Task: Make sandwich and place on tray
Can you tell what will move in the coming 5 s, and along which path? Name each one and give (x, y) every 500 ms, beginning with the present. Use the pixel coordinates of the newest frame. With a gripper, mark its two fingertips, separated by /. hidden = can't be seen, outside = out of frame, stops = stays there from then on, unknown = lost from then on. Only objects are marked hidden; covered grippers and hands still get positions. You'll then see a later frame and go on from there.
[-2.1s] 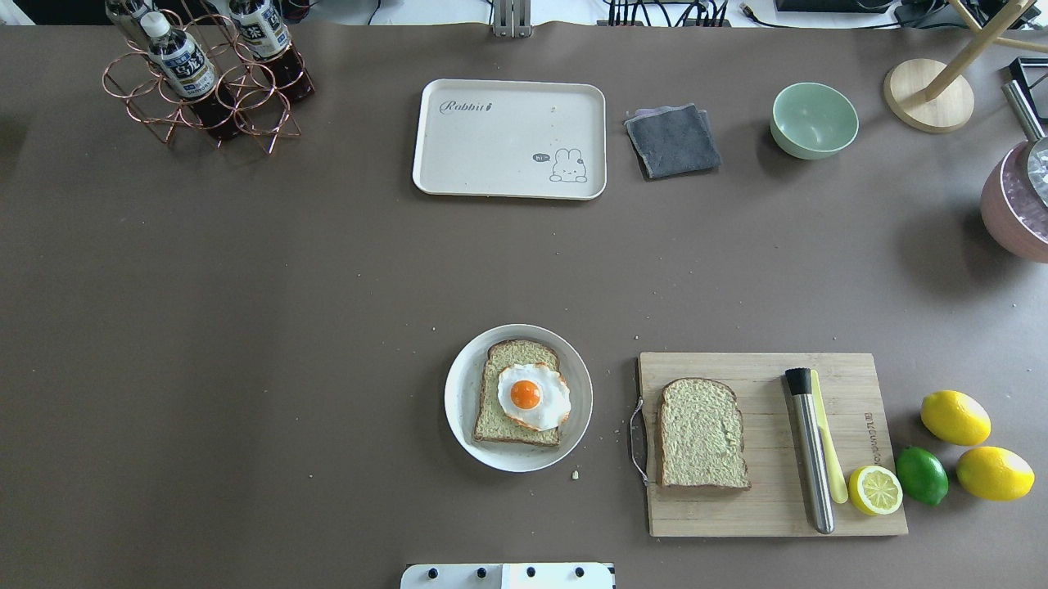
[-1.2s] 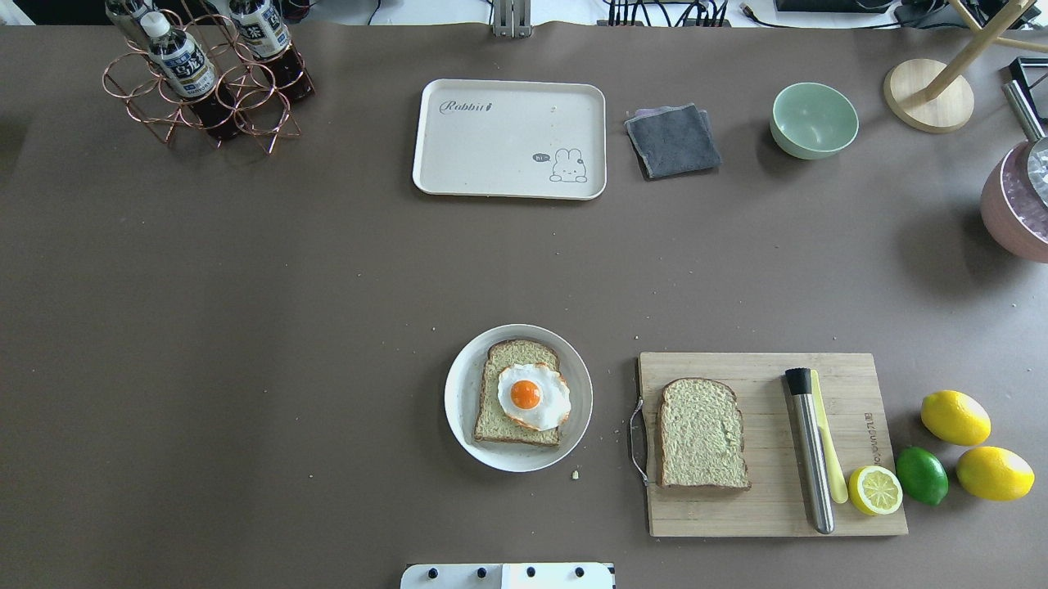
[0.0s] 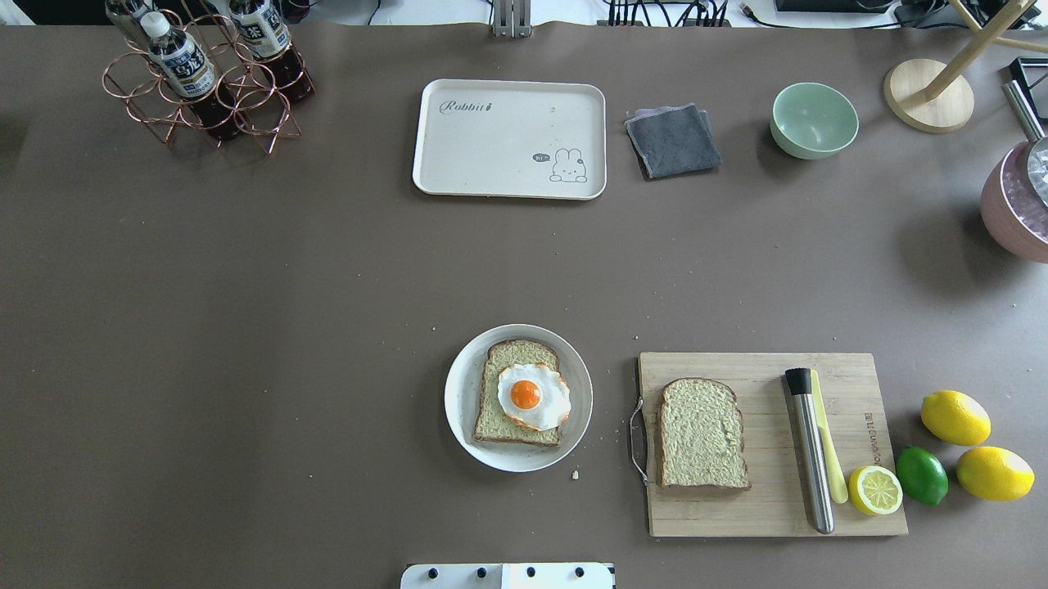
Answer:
robot's right gripper: outside outside outside outside (971, 319)/(1033, 331) (832, 367)/(892, 379) (731, 409)/(786, 415) (722, 421)/(770, 426) (725, 423)/(769, 427) (724, 424)/(762, 428) (725, 428)/(757, 431)

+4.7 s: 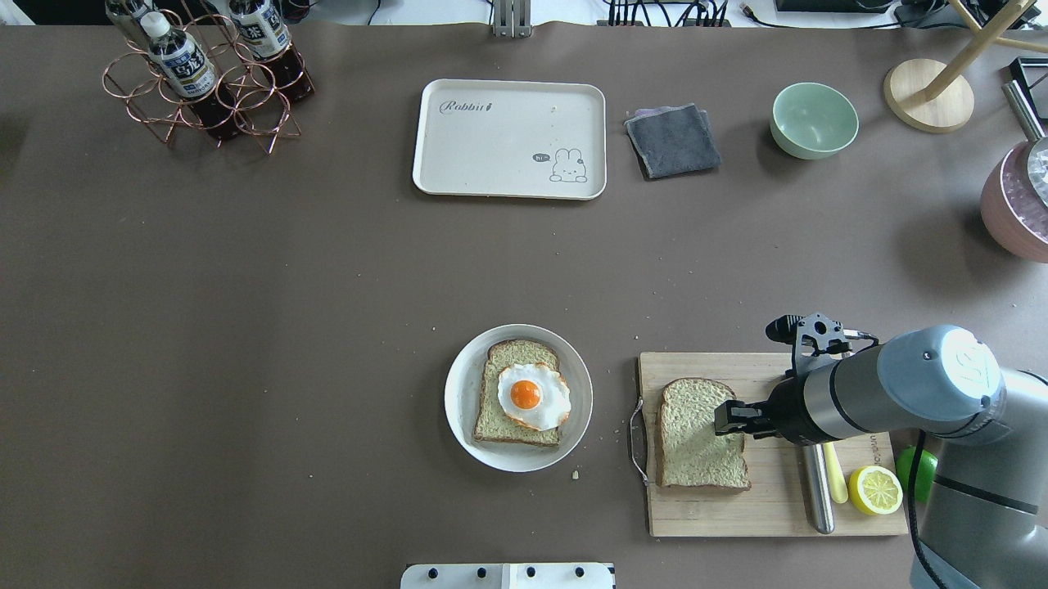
plain bread slice: (702, 435) (698, 435) (695, 432) (694, 426) (669, 405) (620, 388) (590, 393) (558, 395) (526, 389) (516, 384) (517, 384)
robot's right gripper: (724, 426)/(760, 429) (725, 430)/(756, 433) (729, 434)/(734, 434) (734, 419)/(738, 419) (719, 401)/(722, 402) (662, 385)/(665, 385) (617, 392)/(620, 393) (585, 392)/(588, 393) (566, 386)/(569, 386) (558, 381)/(561, 381) (559, 380)/(562, 381)

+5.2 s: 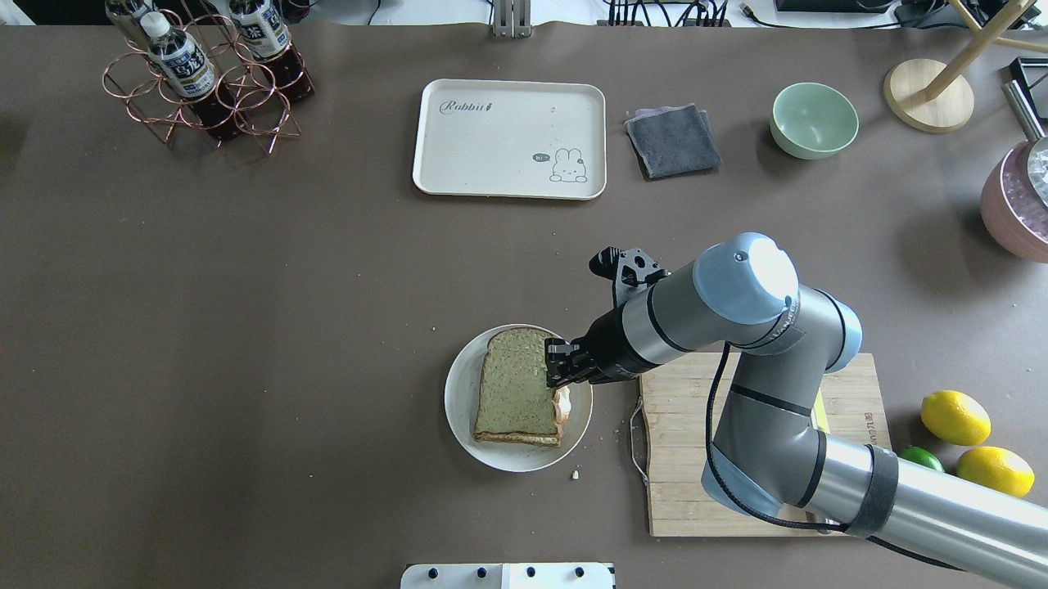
robot's left gripper: outside outside outside outside outside outside/(31, 317) (103, 312)/(151, 310) (208, 326)/(260, 323) (323, 347)/(375, 347) (399, 366)/(447, 368) (428, 389)/(467, 393)
robot's right gripper: (559, 381)/(562, 381) (551, 377)/(572, 382) (568, 366)/(622, 379) (632, 325)/(687, 345) (723, 300)/(776, 320) (830, 297)/(882, 311) (911, 298)/(963, 306) (1012, 284)/outside outside outside outside

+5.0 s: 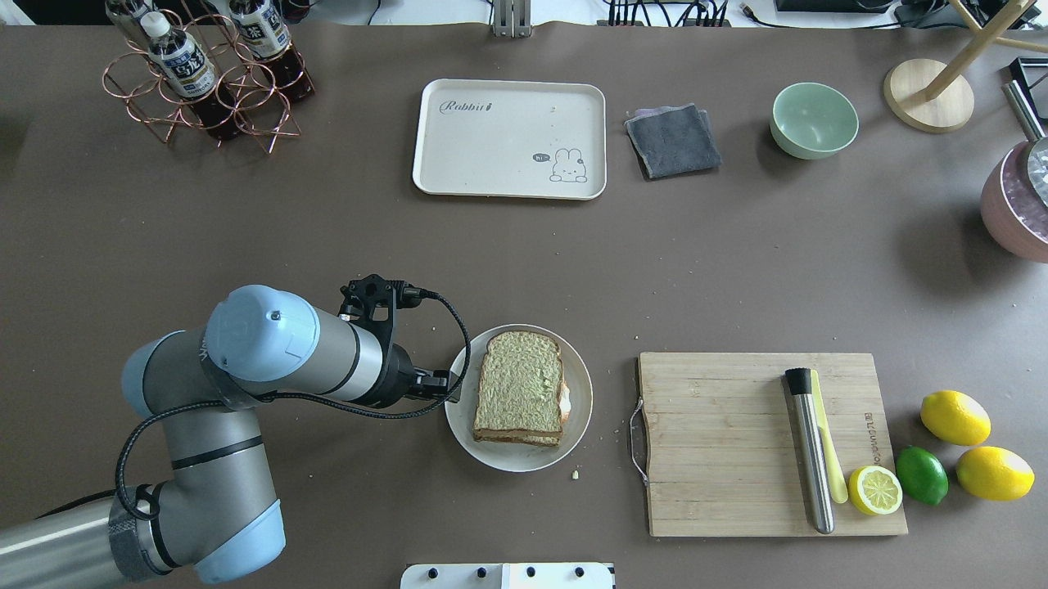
plain bread slice: (519, 384) (519, 384) (519, 384) (519, 384) (520, 390) (522, 321) (516, 242) (512, 163) (516, 136) (518, 127) (522, 120)
round white plate: (518, 398) (518, 398) (518, 398) (518, 398) (520, 402) (520, 333) (513, 256) (509, 178) (514, 151) (515, 141) (517, 131)
bread slice: (519, 394) (519, 394) (519, 394) (519, 394) (519, 398) (520, 331) (516, 255) (512, 179) (516, 152) (518, 143) (522, 135)
fried egg: (534, 396) (534, 396) (534, 396) (534, 396) (535, 401) (535, 332) (529, 255) (525, 176) (529, 149) (531, 140) (534, 131)
robot's left gripper: (429, 390)/(467, 393) (439, 400)/(472, 402) (452, 402)/(476, 403) (455, 401)/(476, 402) (467, 399)/(469, 399) (466, 350)/(468, 350) (454, 249)/(456, 248) (460, 183)/(462, 182) (465, 163)/(466, 162) (467, 156)/(469, 155) (471, 149)/(472, 149)

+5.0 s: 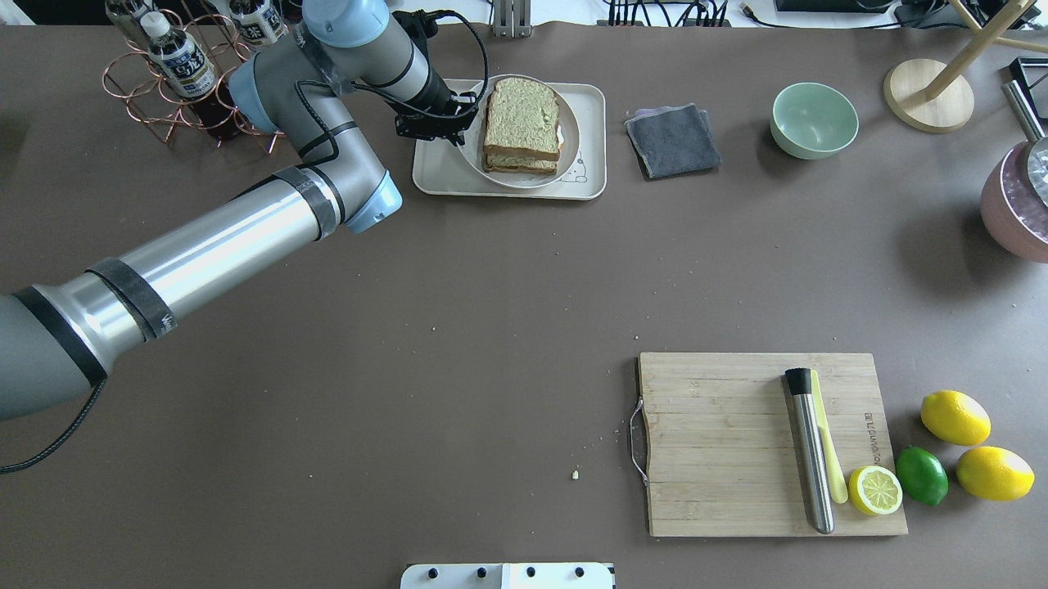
robot's left gripper: (471, 149)/(472, 149) (470, 147)/(471, 147) (471, 148)/(474, 147) (457, 148)/(481, 140) (432, 139)/(457, 130) (294, 152)/(323, 147) (90, 170)/(127, 174) outside outside outside outside

